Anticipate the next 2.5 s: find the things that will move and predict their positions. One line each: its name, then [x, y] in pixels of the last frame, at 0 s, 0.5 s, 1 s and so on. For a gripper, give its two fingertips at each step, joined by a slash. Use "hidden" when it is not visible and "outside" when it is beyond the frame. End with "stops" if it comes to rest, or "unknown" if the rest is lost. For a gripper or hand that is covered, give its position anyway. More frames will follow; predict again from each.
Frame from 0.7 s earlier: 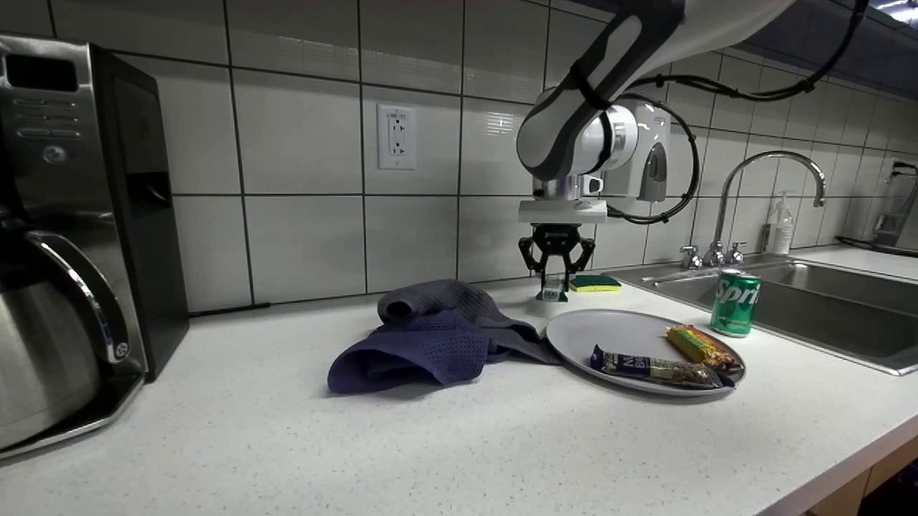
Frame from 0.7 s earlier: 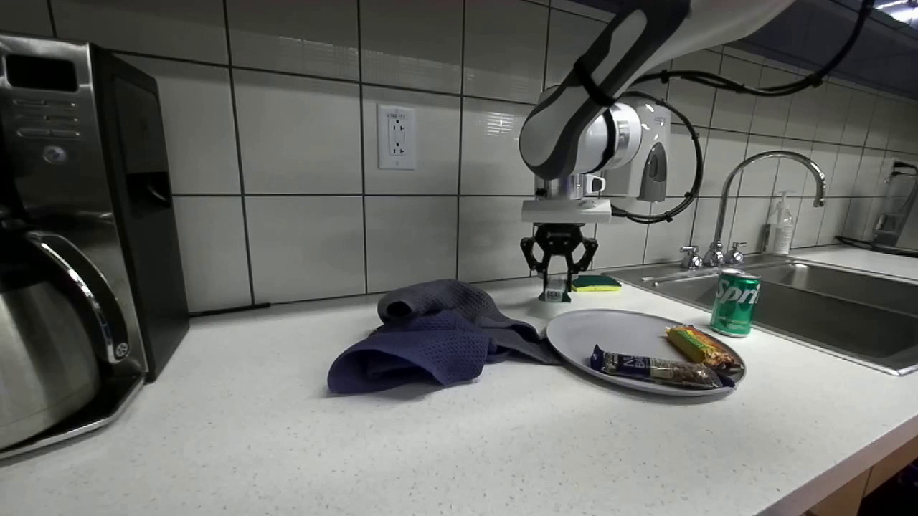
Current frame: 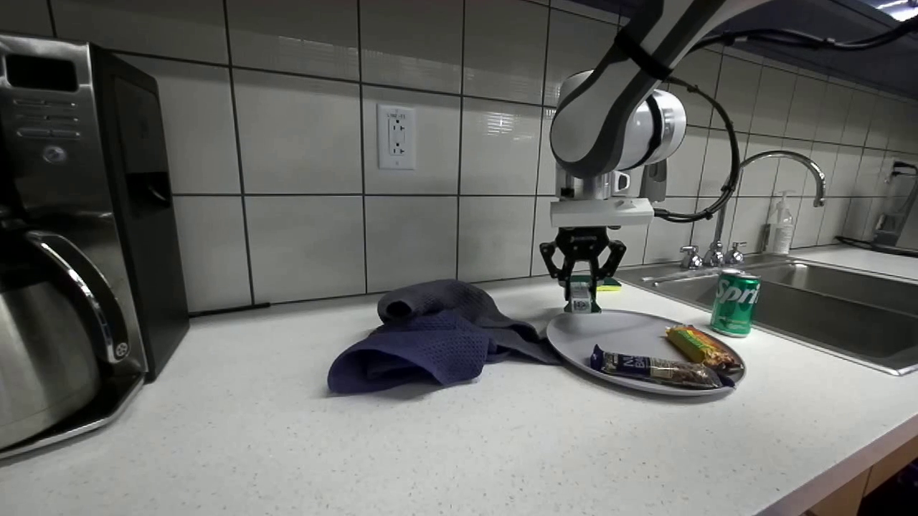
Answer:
green and white snack bar: [579, 298] [586, 308] [593, 318] [600, 327] stops
gripper: [591, 298]/[568, 299] [605, 317]/[582, 318] [614, 323]/[584, 325] [628, 307]/[577, 313] [650, 297]/[595, 304] [681, 286]/[623, 293]

